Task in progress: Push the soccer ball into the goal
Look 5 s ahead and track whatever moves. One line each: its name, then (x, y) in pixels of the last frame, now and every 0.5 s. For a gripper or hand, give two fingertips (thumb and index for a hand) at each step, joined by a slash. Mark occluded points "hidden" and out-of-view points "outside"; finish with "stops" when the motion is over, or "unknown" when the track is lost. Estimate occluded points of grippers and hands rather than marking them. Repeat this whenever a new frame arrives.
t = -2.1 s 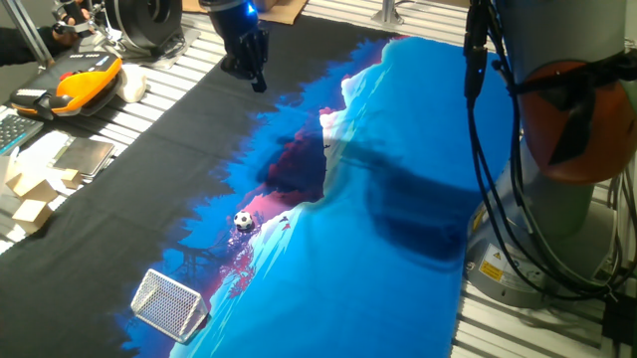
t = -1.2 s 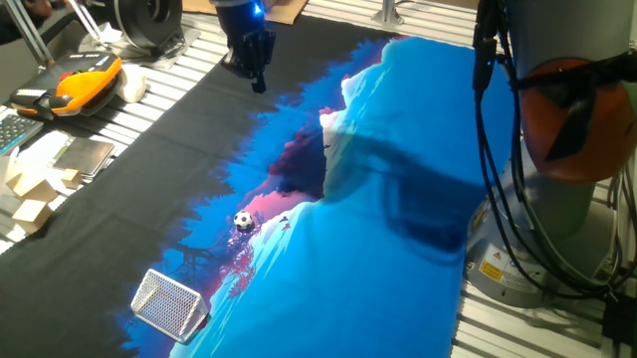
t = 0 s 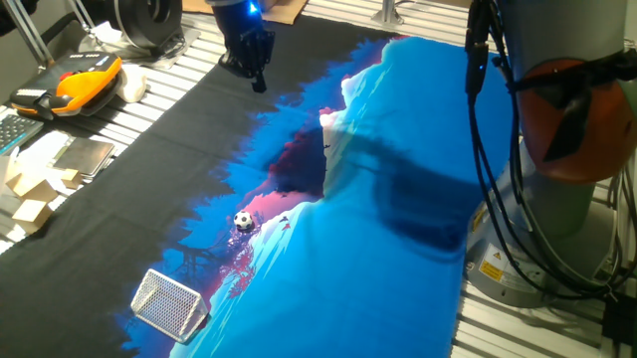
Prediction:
human hand: outside outside outside (46, 15)/(53, 5) (50, 20)/(59, 8) (54, 24)/(65, 10) (50, 19)/(60, 7) outside outside outside outside
gripper: (260, 90)/(260, 90) (261, 97)/(261, 97) (265, 128)/(265, 128) (265, 152)/(265, 152) (266, 165)/(266, 165) (268, 179)/(268, 179) stops

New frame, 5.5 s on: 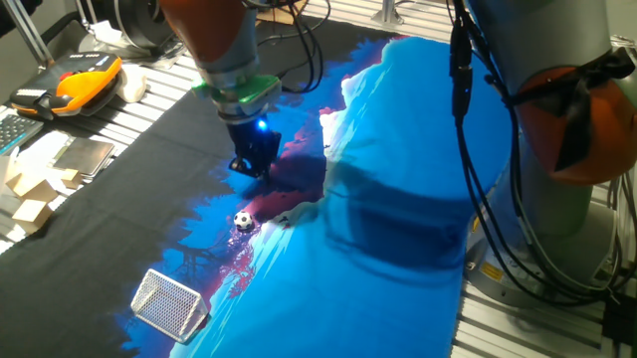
small soccer ball: (243, 221) (243, 221) (243, 221) (243, 221) (241, 221) (237, 222) (235, 222) (236, 222) (234, 223) (230, 226) (226, 229)
gripper: (265, 185)/(265, 185) (260, 196)/(260, 196) (256, 205)/(256, 205) (254, 208)/(254, 208) (252, 211)/(252, 211) (250, 216)/(250, 216) (248, 215)/(248, 215) (247, 215)/(247, 215) (244, 214)/(244, 214) (240, 218)/(240, 218) (238, 223)/(238, 223)

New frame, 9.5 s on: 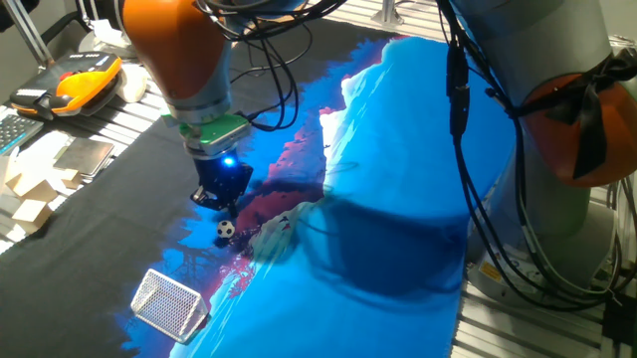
small soccer ball: (225, 230) (225, 230) (222, 235) (219, 239) (215, 242) (208, 246) (204, 247) (204, 247) (203, 248) (201, 250) (194, 252)
gripper: (230, 215)/(230, 215) (229, 216)/(229, 216) (226, 220)/(226, 220) (223, 226)/(223, 226) (221, 229)/(221, 229) (218, 236)/(218, 236) (214, 238)/(214, 238) (214, 236)/(214, 236) (212, 234)/(212, 234) (209, 237)/(209, 237) (204, 243)/(204, 243)

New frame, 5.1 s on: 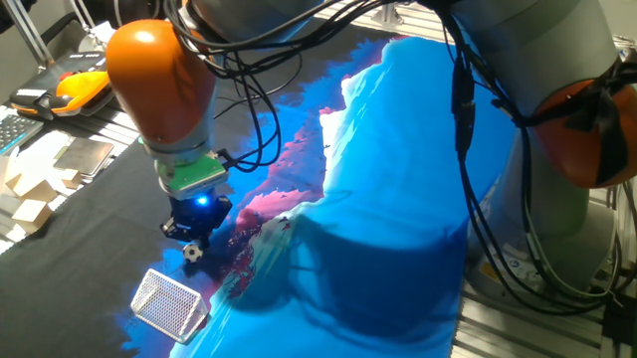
small soccer ball: (193, 253) (195, 253) (195, 254) (195, 256) (197, 258) (204, 258) (209, 257) stops
gripper: (204, 244)/(204, 244) (204, 241)/(204, 241) (202, 238)/(202, 238) (197, 242)/(202, 240) (193, 246)/(198, 244) (188, 250)/(203, 246) (191, 249)/(207, 245) (197, 246)/(212, 241) (203, 244)/(217, 238) (208, 241)/(222, 235) (211, 241)/(224, 233)

